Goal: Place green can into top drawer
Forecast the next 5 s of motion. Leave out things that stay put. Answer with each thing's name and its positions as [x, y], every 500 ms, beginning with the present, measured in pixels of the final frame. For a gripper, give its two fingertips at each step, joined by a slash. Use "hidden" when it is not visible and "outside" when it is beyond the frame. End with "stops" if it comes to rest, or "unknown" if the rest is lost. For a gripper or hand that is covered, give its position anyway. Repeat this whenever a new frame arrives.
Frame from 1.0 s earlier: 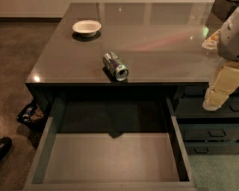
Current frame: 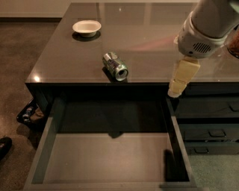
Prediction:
robot gripper with tan fingers: [173, 95]/[176, 41] [166, 90]/[169, 40] [144, 74]/[152, 38] [123, 75]/[136, 42] [118, 78]/[133, 46] [106, 78]/[131, 49] [104, 78]/[131, 50] [105, 80]/[127, 56] [108, 78]/[122, 62] [109, 77]/[120, 63] [111, 76]/[118, 65]

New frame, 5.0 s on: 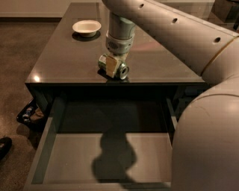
green can: [114, 67] [115, 66] [113, 69] [117, 82] [122, 93] [127, 107] [133, 126] [128, 140] [128, 143] [126, 148] [125, 151]
robot gripper with tan fingers: [111, 76]/[118, 65] [113, 76]/[119, 65] [113, 82]/[118, 68] [117, 96]/[122, 80] [121, 106]/[126, 91] [126, 120]/[130, 106] [132, 140]/[136, 126] [127, 152]/[132, 139] [126, 156]/[132, 143] [123, 160]/[130, 148] [122, 163]/[129, 151]

